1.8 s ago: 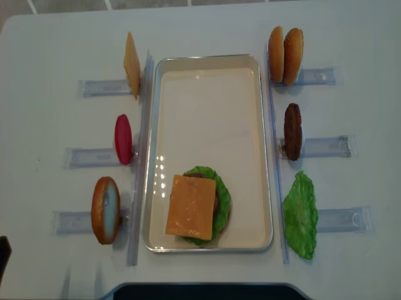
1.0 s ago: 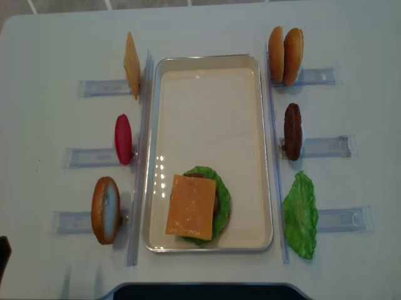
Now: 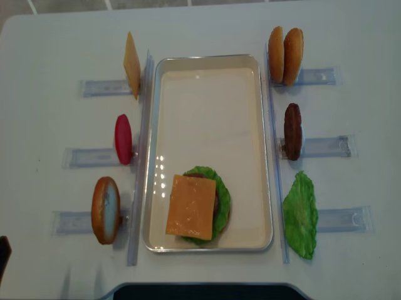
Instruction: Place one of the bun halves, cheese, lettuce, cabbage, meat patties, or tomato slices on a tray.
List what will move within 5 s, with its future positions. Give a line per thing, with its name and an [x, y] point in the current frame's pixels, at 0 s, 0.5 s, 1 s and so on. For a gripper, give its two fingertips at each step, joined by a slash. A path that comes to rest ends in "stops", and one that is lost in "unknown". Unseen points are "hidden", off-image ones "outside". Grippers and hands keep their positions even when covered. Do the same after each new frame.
right gripper: outside outside outside outside [383, 56]/[400, 56] [369, 49]/[394, 49] [330, 36]/[359, 38] [284, 32]/[311, 35] [262, 43]/[288, 44] [254, 47]/[279, 48] [262, 45]/[286, 46]

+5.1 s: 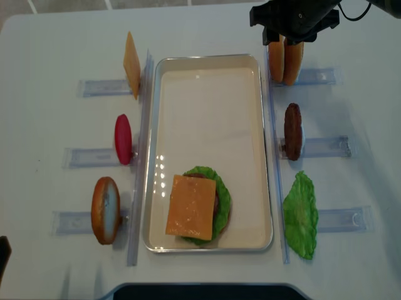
sesame top bun half: [276, 54] [276, 54] [276, 54] [276, 54] [277, 54] [273, 50] [259, 50] [238, 121] [202, 166] [185, 185] [180, 196]
right gripper: [264, 44]/[289, 45] [263, 46]/[287, 46] [263, 57]/[286, 57] [267, 58]/[284, 58] [269, 58]/[283, 58] [266, 49]/[281, 49] [253, 48]/[270, 49] [233, 121]/[250, 123] [200, 168]/[216, 172] [184, 186]/[198, 189] [179, 196]/[191, 197]

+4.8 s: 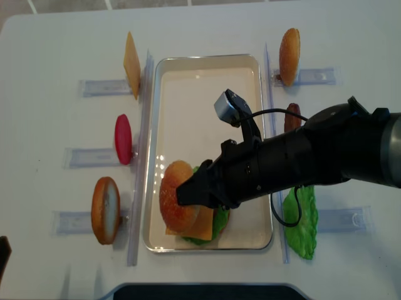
sesame top bun half: [179, 196] [182, 196] [184, 196] [185, 195] [186, 194] [189, 193] [193, 194] stops
right gripper: [178, 196]/[190, 197] [180, 195]/[192, 196] [182, 193]/[194, 194] [183, 192]/[197, 194] [184, 191]/[200, 193] [190, 187]/[208, 191] [205, 178]/[223, 183] [250, 142]/[267, 150] [333, 132]/[347, 141] outside outside

